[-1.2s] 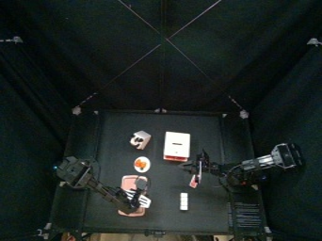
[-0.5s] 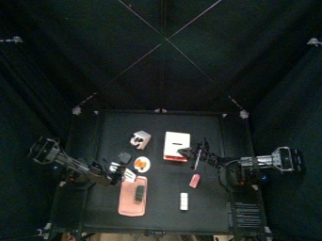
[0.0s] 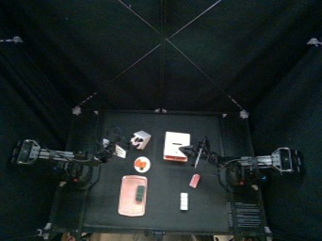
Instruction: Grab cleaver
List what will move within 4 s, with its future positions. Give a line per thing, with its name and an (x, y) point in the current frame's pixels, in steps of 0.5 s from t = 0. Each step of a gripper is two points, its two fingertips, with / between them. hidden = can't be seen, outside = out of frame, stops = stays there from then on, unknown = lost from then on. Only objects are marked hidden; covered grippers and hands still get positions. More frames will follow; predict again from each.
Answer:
left gripper: (127, 144)/(129, 148) (130, 141)/(132, 145) (134, 139)/(137, 144) (138, 138)/(141, 142) (140, 137)/(143, 141) stops

